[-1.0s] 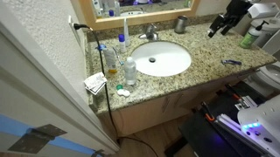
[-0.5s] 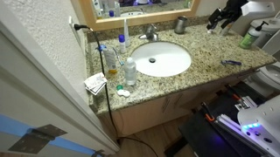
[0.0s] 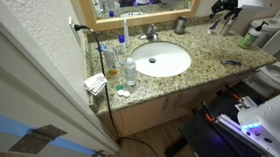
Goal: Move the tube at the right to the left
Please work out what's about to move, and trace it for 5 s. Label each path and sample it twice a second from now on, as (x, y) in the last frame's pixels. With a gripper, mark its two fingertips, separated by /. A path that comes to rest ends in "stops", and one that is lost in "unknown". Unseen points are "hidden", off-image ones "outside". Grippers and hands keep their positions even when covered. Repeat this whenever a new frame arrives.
white and purple toothpaste tube: (214, 25) (214, 25) (214, 25) (214, 25) (214, 25) (214, 25) (214, 24) (211, 18) (201, 5) (188, 1) (170, 2)
gripper: (224, 17)/(211, 17) (227, 16)/(213, 13) (229, 16)/(215, 12) (230, 20)/(218, 14) (227, 22)/(216, 16) (222, 24)/(215, 19) (218, 23)/(216, 22) (218, 15)/(218, 15) outside outside outside

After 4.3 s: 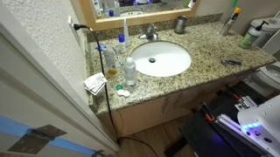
white and purple toothpaste tube: (194, 0) (176, 2) (158, 3) (141, 5) (130, 11) (119, 18) (112, 28) (112, 40) (112, 44) (113, 48) (113, 49)
gripper: outside outside outside outside outside (119, 14)/(119, 14) (117, 20)/(116, 20) (114, 36)/(113, 36) (115, 39)/(115, 40) (115, 46)/(114, 46) (115, 46)/(111, 47)

